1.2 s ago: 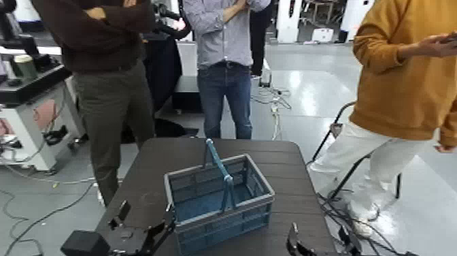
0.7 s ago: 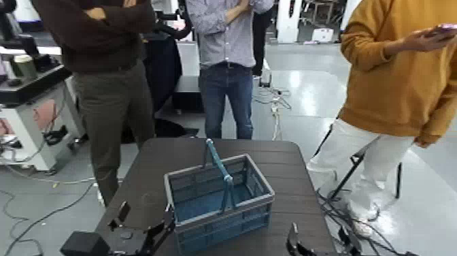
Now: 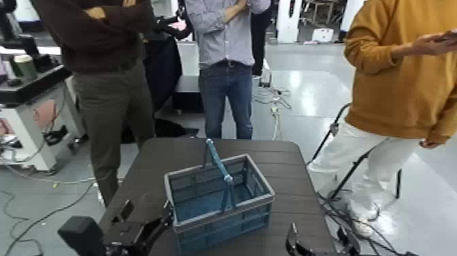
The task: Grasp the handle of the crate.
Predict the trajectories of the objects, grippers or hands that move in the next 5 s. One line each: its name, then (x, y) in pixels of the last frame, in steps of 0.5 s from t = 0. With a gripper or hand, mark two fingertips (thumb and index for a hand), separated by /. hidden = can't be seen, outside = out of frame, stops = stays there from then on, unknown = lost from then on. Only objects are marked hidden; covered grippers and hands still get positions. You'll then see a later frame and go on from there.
blue crate with handle: (219, 201) (219, 201) (219, 201) (219, 201) (219, 201) (219, 201) (220, 201) (221, 202) (223, 202) (230, 213) (238, 229)
left gripper: (130, 201)/(169, 202) (147, 189)/(174, 185) (165, 179)/(184, 172) (184, 168)/(199, 162) (201, 161)/(214, 154) (212, 159)/(221, 151) (219, 160)/(226, 155) (224, 167)/(230, 163) (229, 174)/(234, 171) (236, 187)/(240, 184) (244, 203)/(249, 200)
right gripper: (293, 225)/(340, 228) (292, 225)/(339, 228) (290, 224)/(337, 227) (287, 222)/(333, 225) (284, 221)/(330, 223) (281, 219)/(327, 221) (280, 218)/(326, 220) (282, 219)/(328, 221) (284, 220)/(330, 223) stops
hand of person in orange on the left: (443, 34)/(456, 39) (429, 38)/(449, 43) (421, 36)/(443, 42) (422, 36)/(443, 42) (421, 33)/(443, 40) (414, 35)/(436, 41) (416, 33)/(438, 39) (405, 29)/(430, 33) (394, 25)/(422, 28) (388, 22)/(417, 26) (387, 21)/(416, 26)
hand of person in orange on the right: (421, 143)/(426, 147) (413, 142)/(418, 145) (409, 143)/(414, 146) (411, 144)/(416, 147) (411, 142)/(415, 145) (411, 140)/(415, 143) (416, 139)/(419, 142) (408, 141)/(410, 147) (401, 144)/(400, 151) (397, 145)/(394, 153) (394, 146)/(391, 154)
hand of person in checked shirt on the left: (242, 1)/(248, 1) (244, 1)/(251, 1) (255, 4)/(263, 2) (262, 8)/(268, 5) (245, 2)/(253, 1) (235, 3)/(242, 2) (239, 10)/(244, 8) (218, 37)/(220, 38) (196, 64)/(195, 68) (193, 77)/(191, 84) (201, 79)/(199, 88)

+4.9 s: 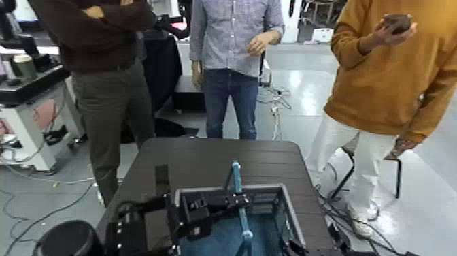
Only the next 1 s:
blue crate with handle: (238, 228) (241, 233) (244, 239)
left gripper: (243, 202)/(248, 199) (248, 207)/(253, 204) (252, 213)/(257, 210)
hand of person in orange on the left: (386, 21)/(415, 26) (392, 22)/(421, 27) (398, 23)/(427, 28)
hand of person in checked shirt on the left: (200, 81)/(199, 89) (205, 74)/(203, 83) (209, 68)/(207, 77)
hand of person in checked shirt on the right: (248, 46)/(248, 53) (254, 56)/(253, 65) (259, 66)/(257, 76)

